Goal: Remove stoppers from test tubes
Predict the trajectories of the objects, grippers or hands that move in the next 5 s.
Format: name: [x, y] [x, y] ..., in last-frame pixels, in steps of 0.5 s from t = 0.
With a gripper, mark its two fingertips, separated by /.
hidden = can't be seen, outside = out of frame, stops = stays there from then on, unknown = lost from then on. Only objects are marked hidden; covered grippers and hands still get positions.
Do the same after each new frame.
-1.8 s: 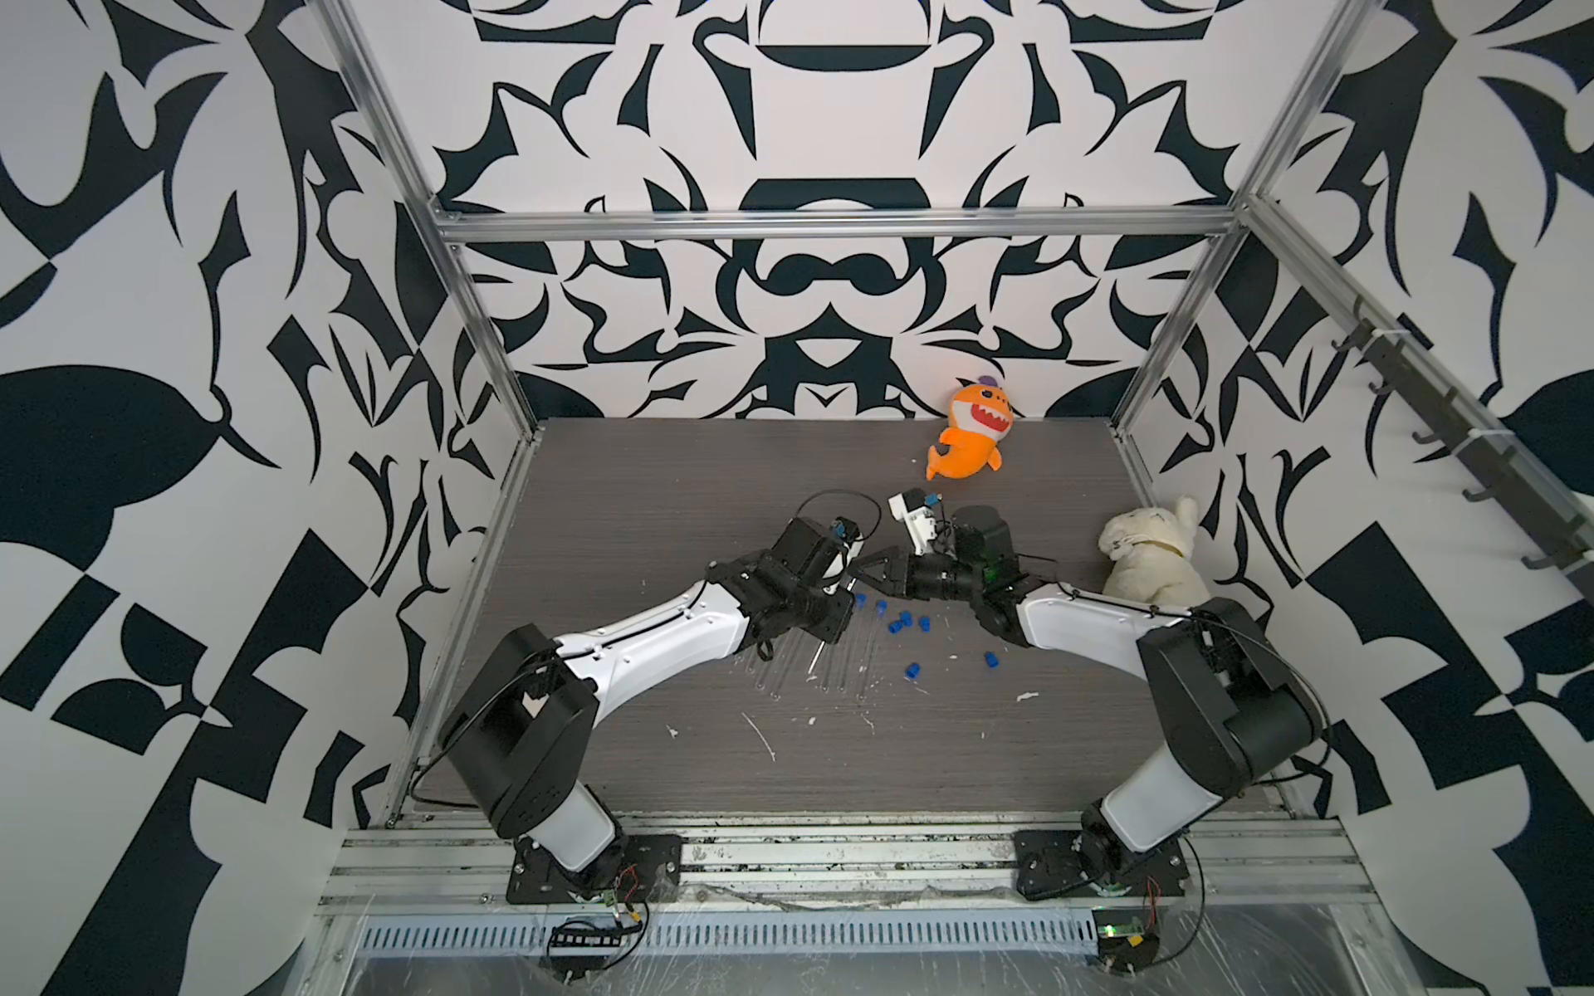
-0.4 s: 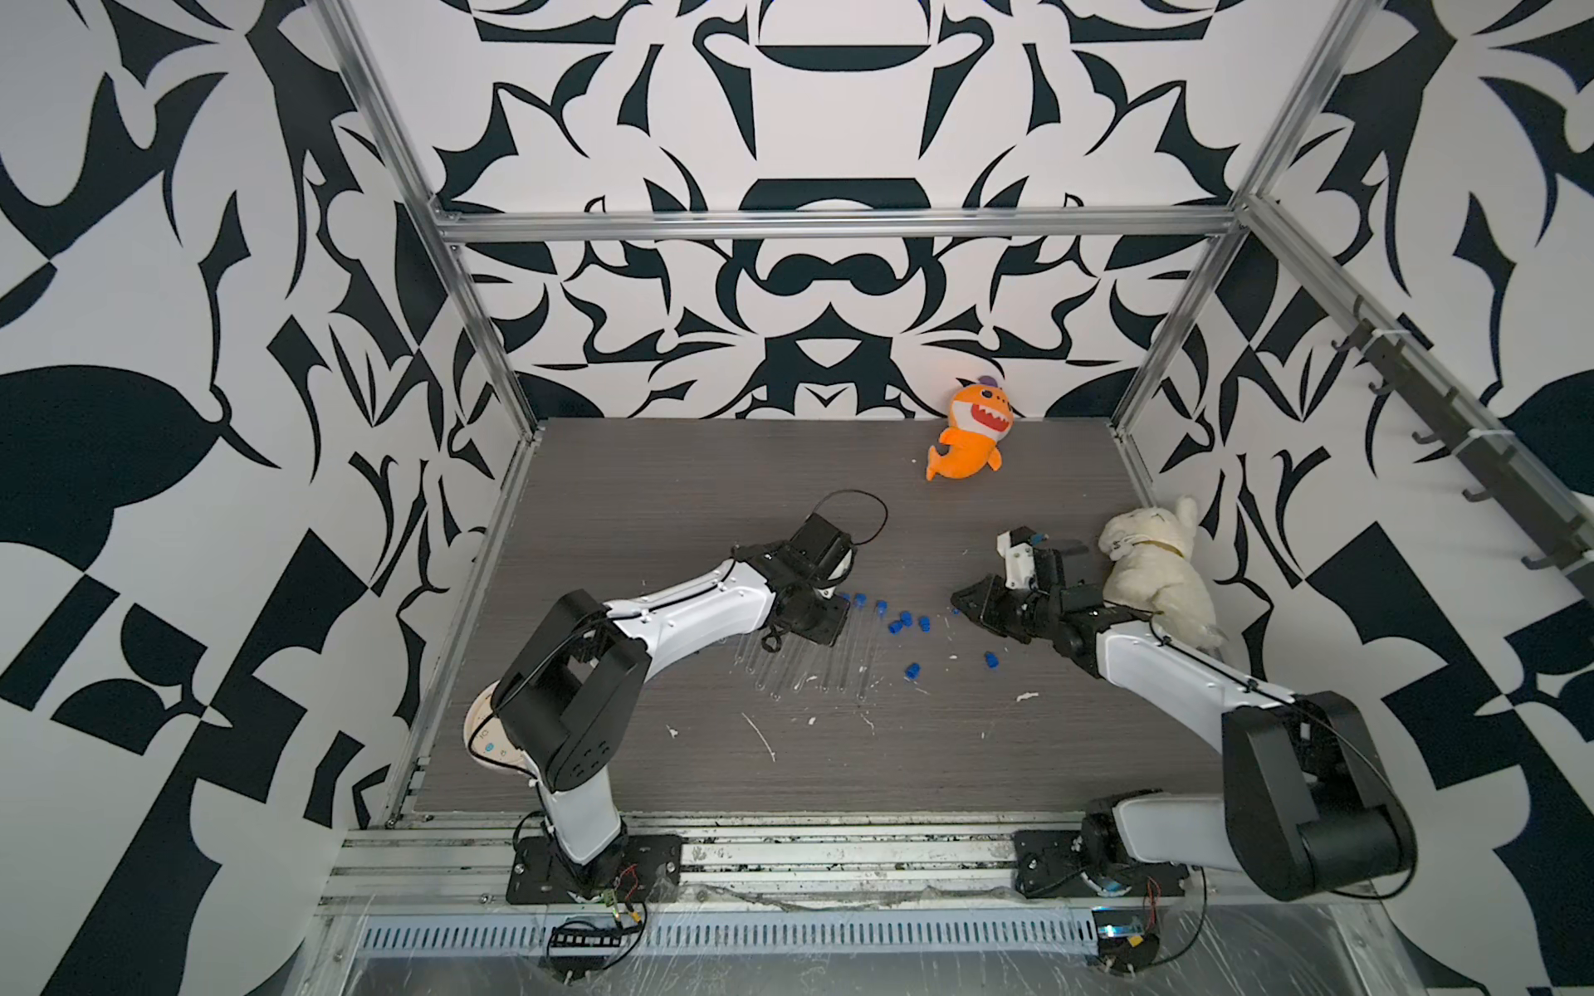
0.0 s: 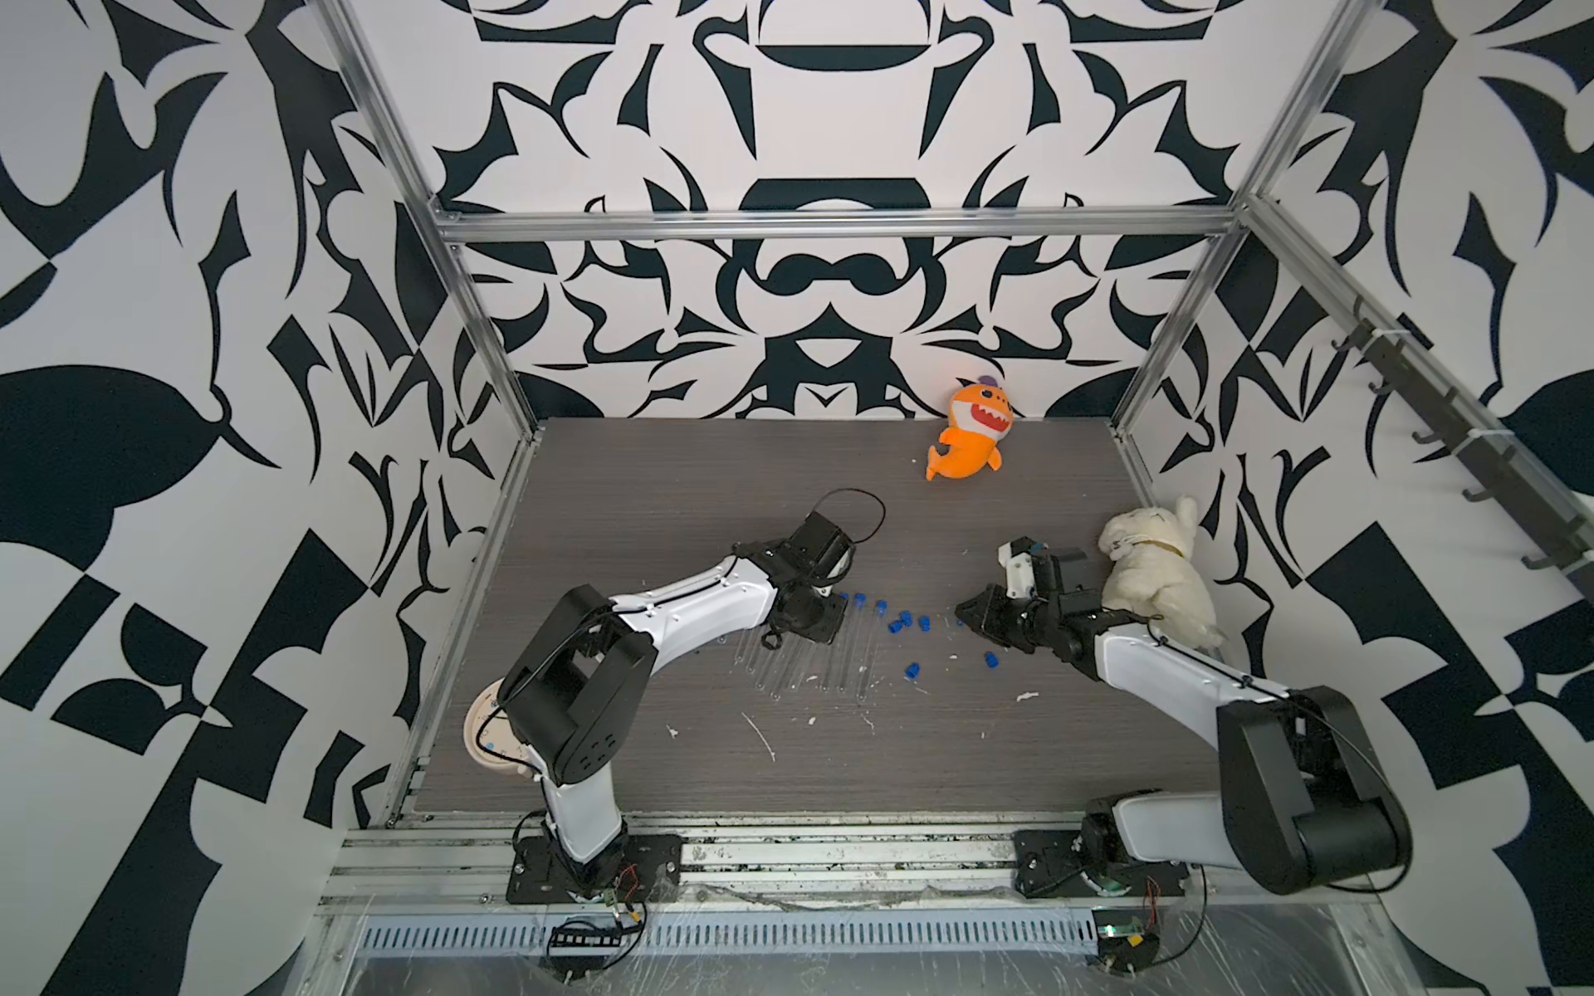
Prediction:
right gripper: [956, 605]/[956, 613] [951, 620]/[951, 627] [954, 625]/[954, 632] [953, 618]/[953, 629] [952, 611]/[952, 626] [943, 600]/[950, 618] [930, 597]/[944, 620] stops

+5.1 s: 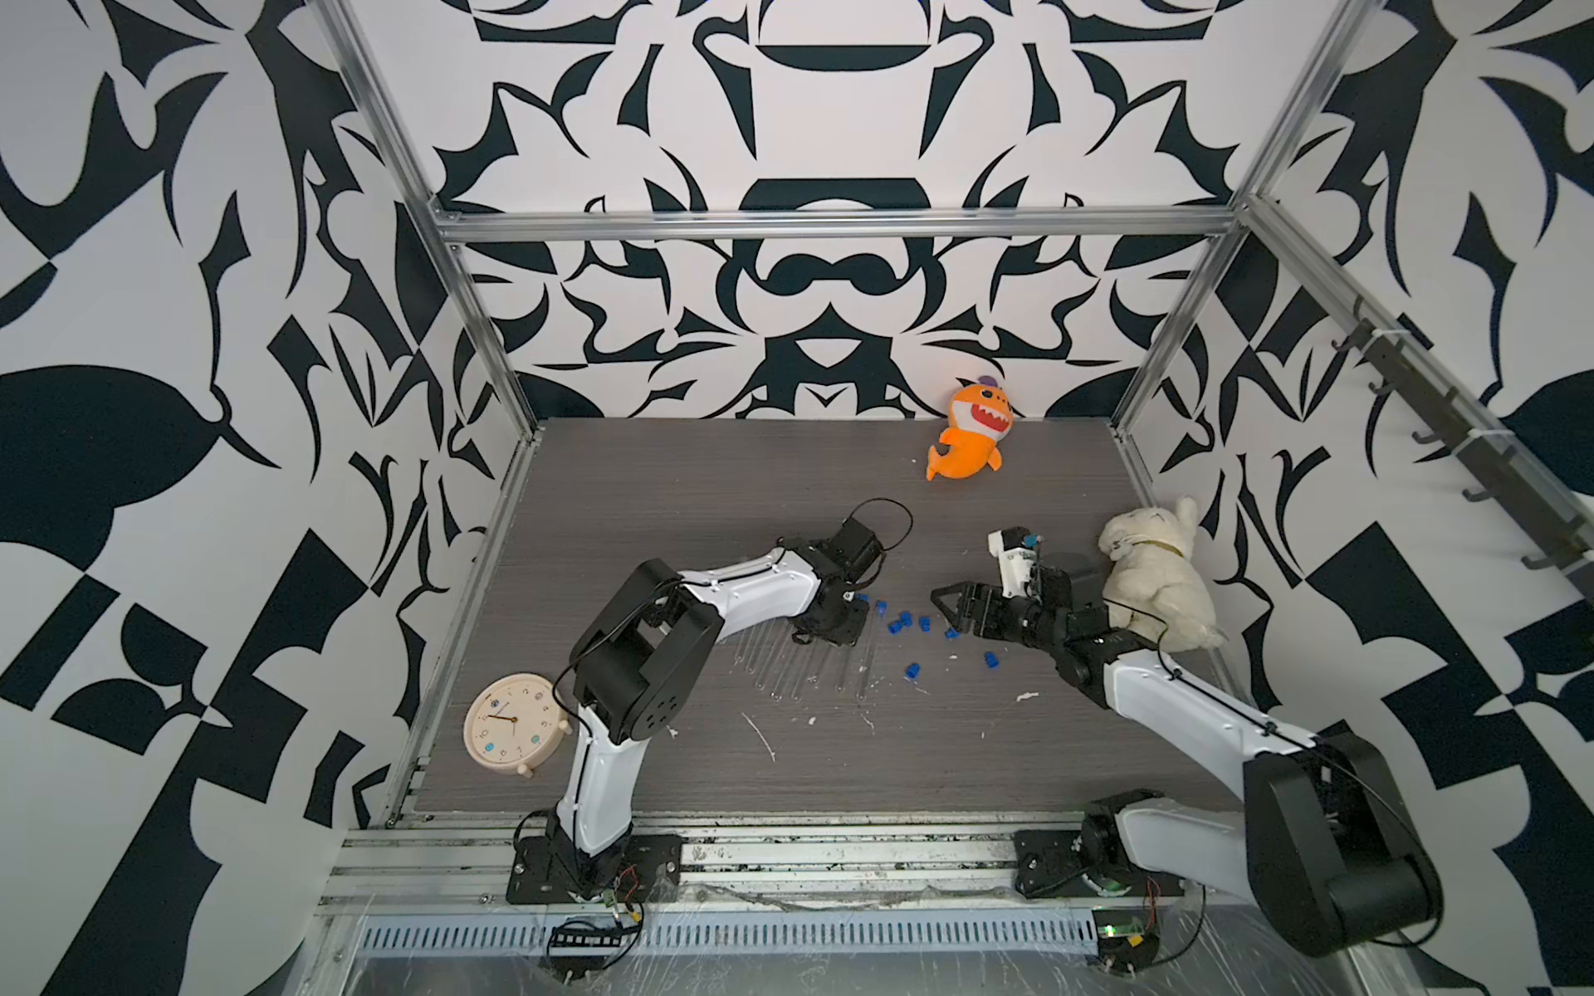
right gripper: [932, 590]/[947, 615] [919, 593]/[936, 618] [884, 603]/[907, 625] [868, 589]/[883, 611] [865, 580]/[878, 599] [867, 578]/[874, 591] [868, 577]/[872, 587] stops

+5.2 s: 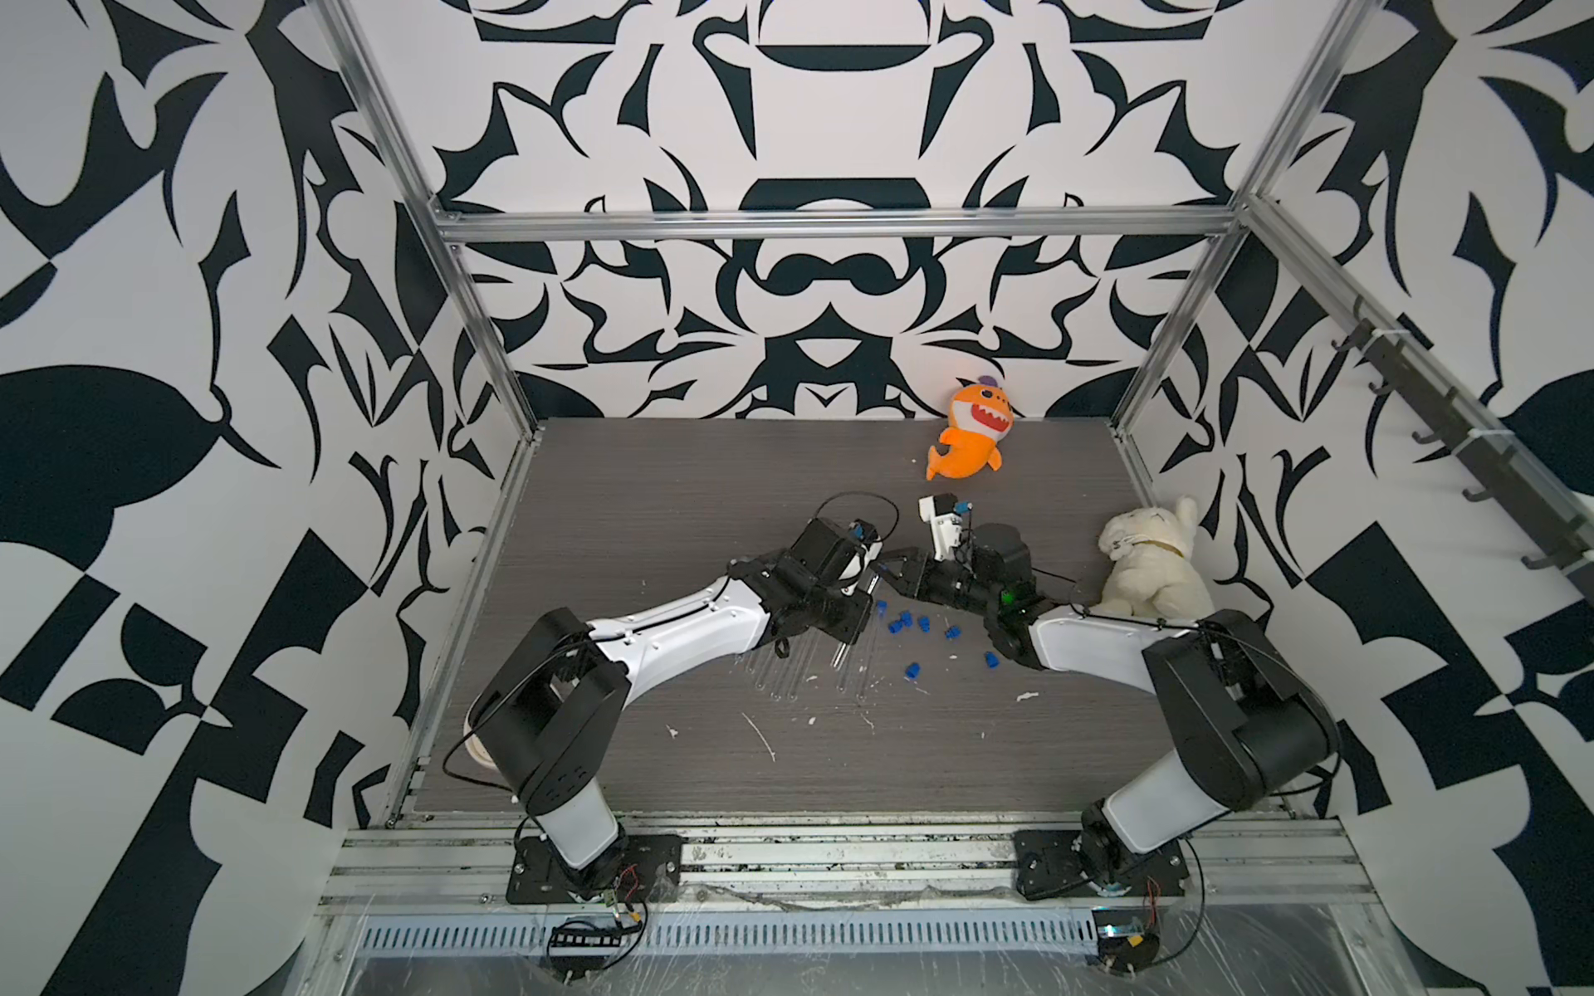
clear test tube: [852, 625] [840, 646] stops
left gripper: [849, 620]/[859, 625] [839, 639]/[849, 644] [832, 648]/[842, 652] [831, 638]/[841, 640] [827, 640]/[837, 642] [825, 640]/[839, 642] [823, 639]/[842, 642] [829, 634]/[851, 639] [841, 632]/[864, 637] stops
right gripper: [874, 565]/[877, 575] [895, 543]/[898, 551] [919, 548]/[921, 556] [942, 599]/[944, 607] [944, 607]/[946, 615] [944, 606]/[947, 617] [941, 604]/[948, 619] [941, 598]/[951, 615] stops

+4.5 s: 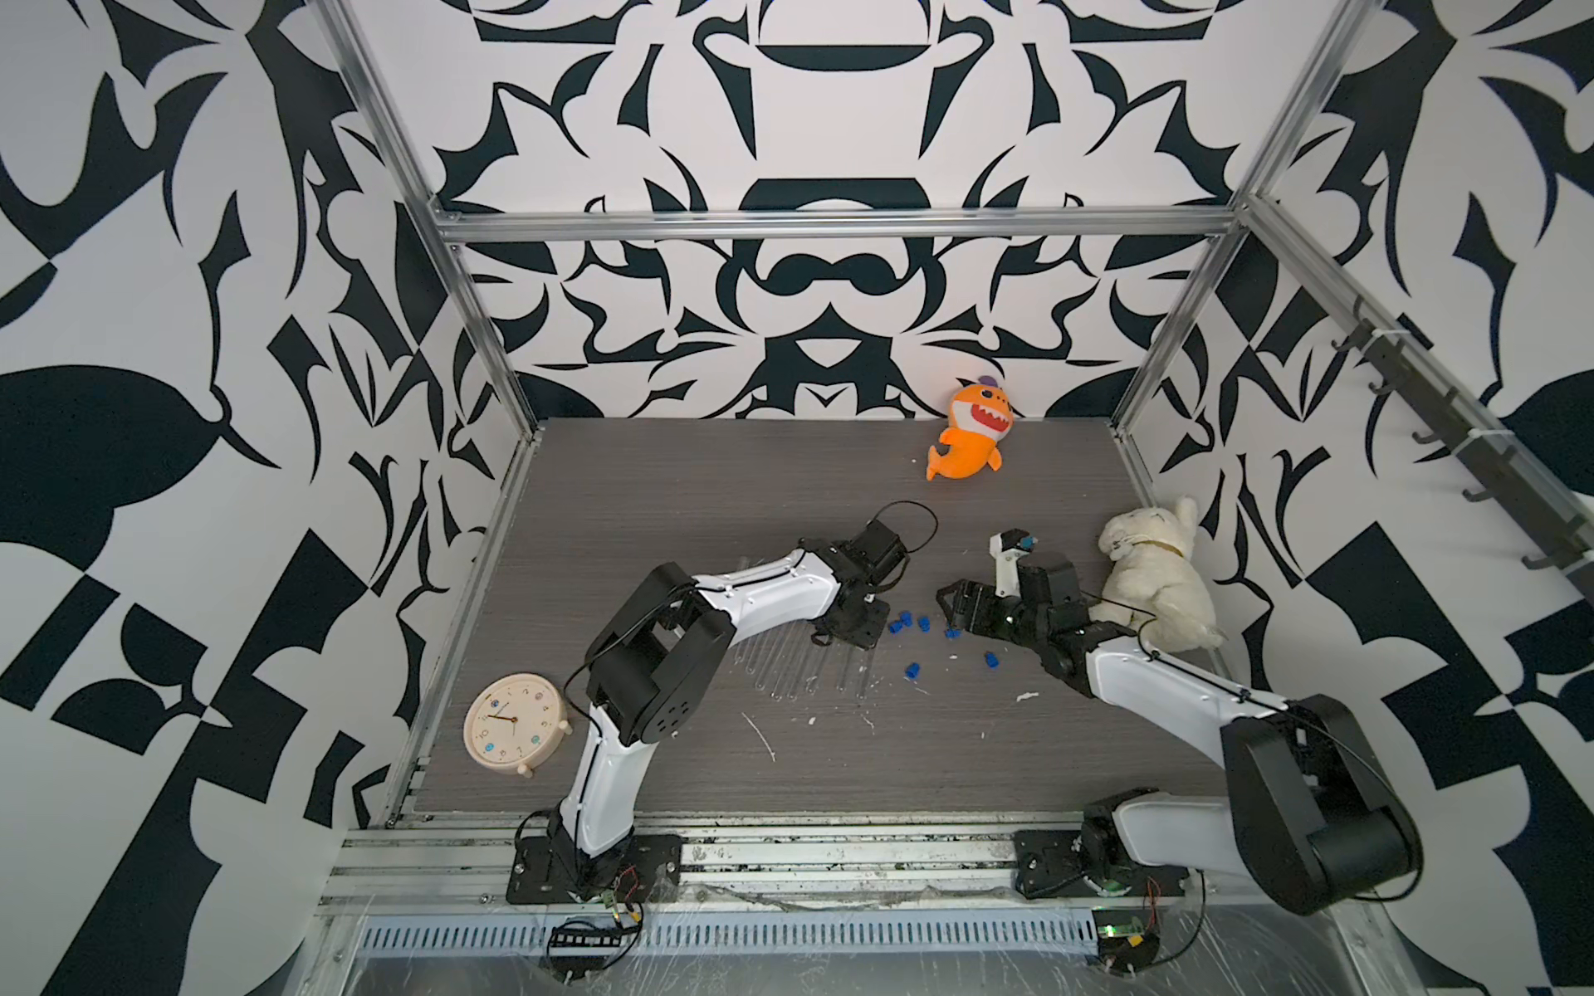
right gripper: [936, 590]/[949, 613] [938, 588]/[951, 611] [930, 586]/[945, 610] [913, 582]/[933, 610] [904, 583]/[924, 609] [887, 590]/[908, 615] [876, 589]/[895, 613] [871, 585]/[885, 607] [869, 585]/[880, 603] stops

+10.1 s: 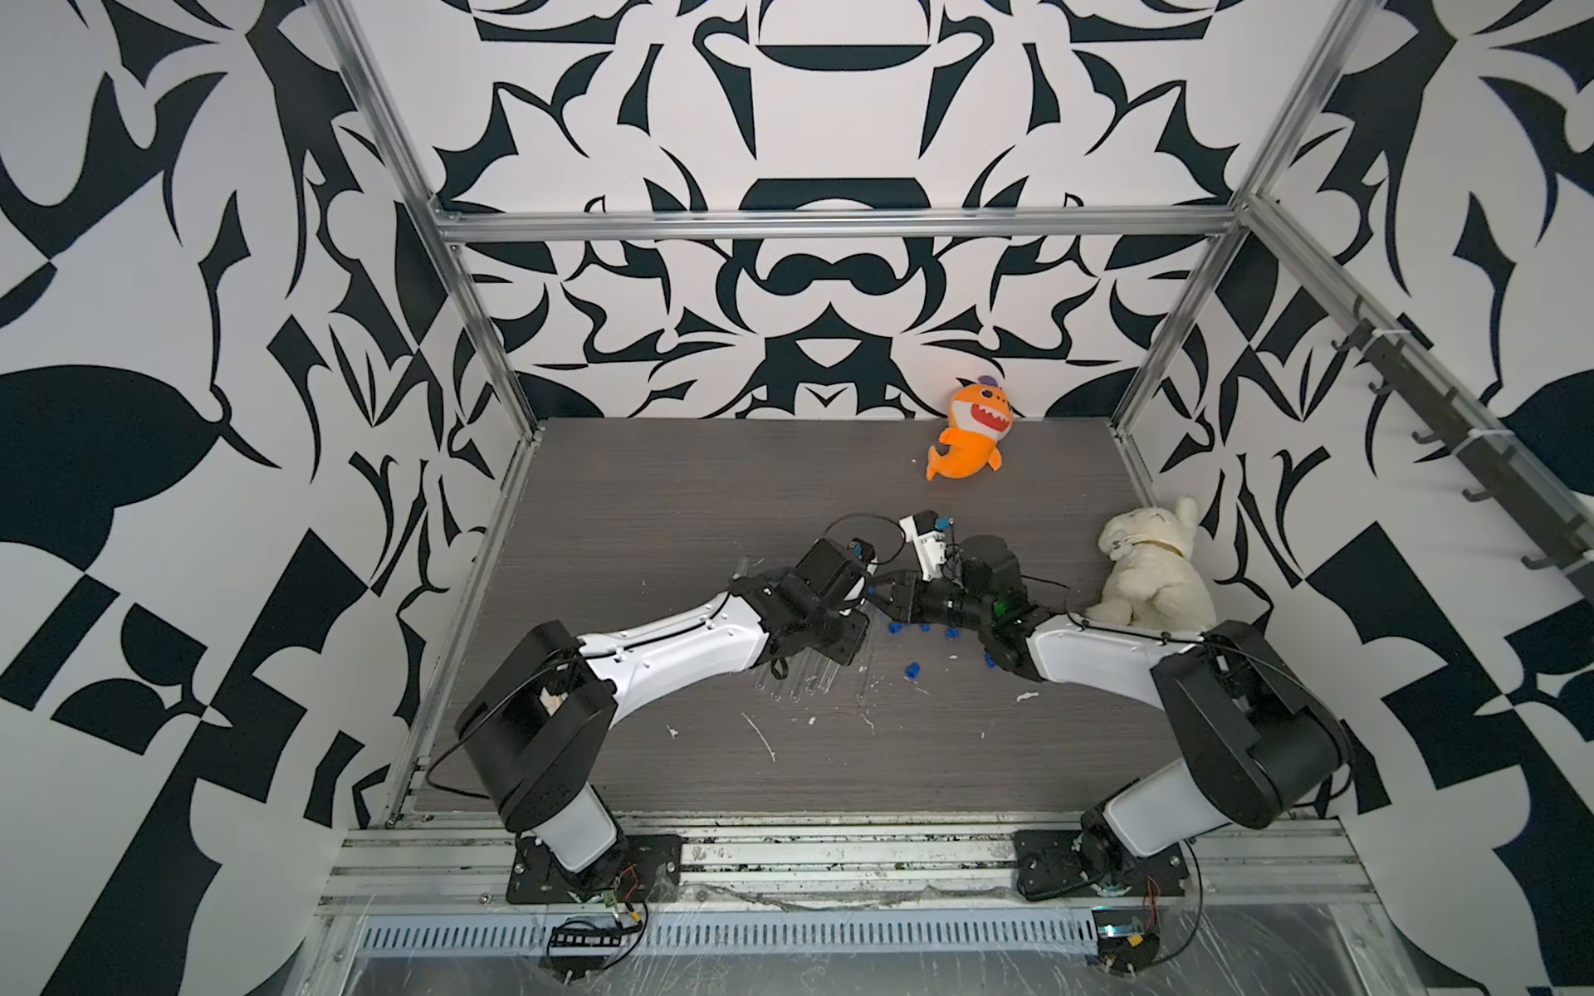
right gripper: [864, 590]/[869, 600] [864, 588]/[867, 598] [864, 583]/[867, 593] [864, 580]/[867, 590] [866, 580]/[869, 590] [864, 578]/[867, 588] [864, 573]/[867, 583] [869, 573]/[871, 583] [888, 529]/[890, 538] [909, 535]/[918, 553] [933, 541]/[947, 566]

